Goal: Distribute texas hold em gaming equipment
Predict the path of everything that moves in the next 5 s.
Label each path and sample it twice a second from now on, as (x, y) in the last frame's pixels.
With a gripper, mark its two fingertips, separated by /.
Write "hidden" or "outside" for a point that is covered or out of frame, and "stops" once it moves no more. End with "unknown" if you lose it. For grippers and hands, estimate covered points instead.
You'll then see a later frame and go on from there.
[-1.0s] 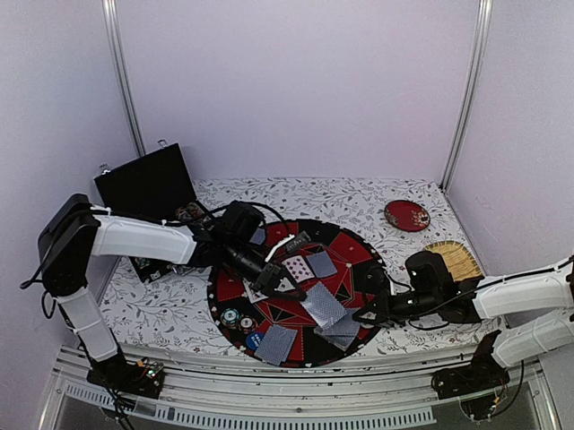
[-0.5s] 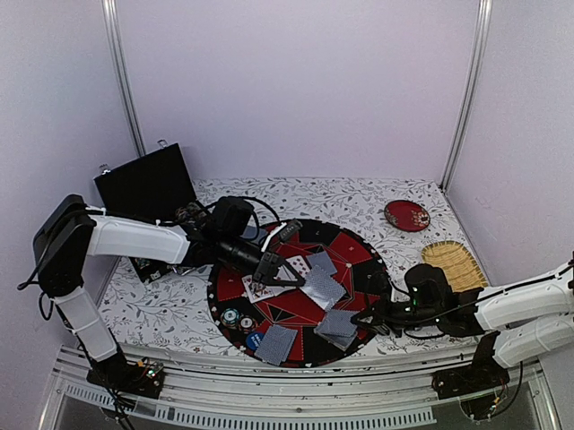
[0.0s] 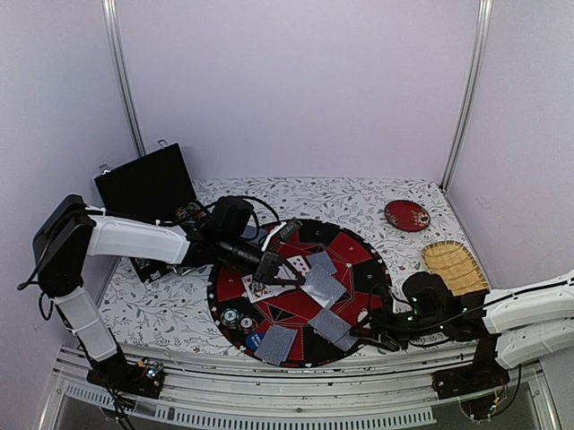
blue-backed playing card: (323, 287) (321, 282) (324, 271) (336, 254) (348, 249) (346, 252) stops
left gripper: (303, 283)/(305, 280) (301, 278)/(302, 275) (300, 274)/(301, 270) (300, 273)/(301, 268) (296, 275)/(299, 270) (296, 282)/(299, 279) (306, 307)/(309, 303) (307, 308)/(310, 305) (308, 317)/(312, 313) (316, 326)/(321, 322) (313, 311)/(317, 308)
right gripper: (350, 333)/(356, 326) (343, 295)/(346, 286) (333, 265)/(333, 261) (342, 253)/(342, 250) (353, 249)/(353, 245) (349, 252)/(349, 248) (349, 258)/(348, 252) (366, 314)/(355, 297) (363, 356)/(357, 340) (352, 351)/(350, 331) (349, 348)/(350, 327)

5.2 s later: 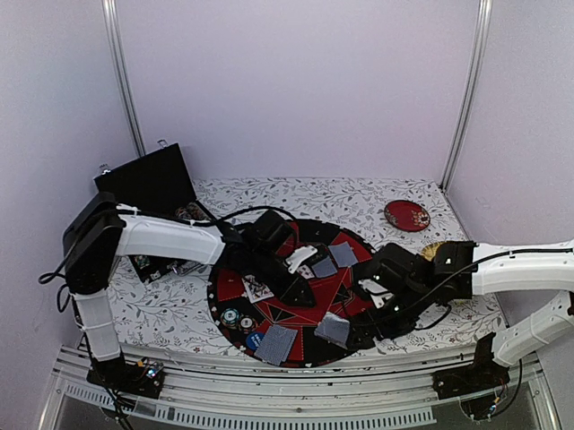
deck of blue-backed cards: (335, 331) (336, 331) (336, 328) (334, 326) (350, 313) (403, 280) (416, 277) stops
left gripper: (312, 306)/(316, 303) (276, 284)/(279, 279) (269, 285)/(272, 279) (266, 284)/(269, 278) (258, 278)/(262, 273) (242, 268)/(246, 262) (221, 258)/(224, 251) (197, 246)/(198, 237) (166, 242)/(163, 229) (154, 253)/(149, 238) (157, 249)/(152, 235)
right gripper: (348, 348)/(350, 326) (338, 338)/(327, 327) (345, 348)/(326, 338) (344, 346)/(321, 336) (357, 328)/(337, 319) (409, 286)/(394, 284) (420, 269)/(408, 267) (410, 230)/(404, 222) (434, 215)/(429, 197) (446, 245)/(444, 220) (439, 254)/(436, 229)

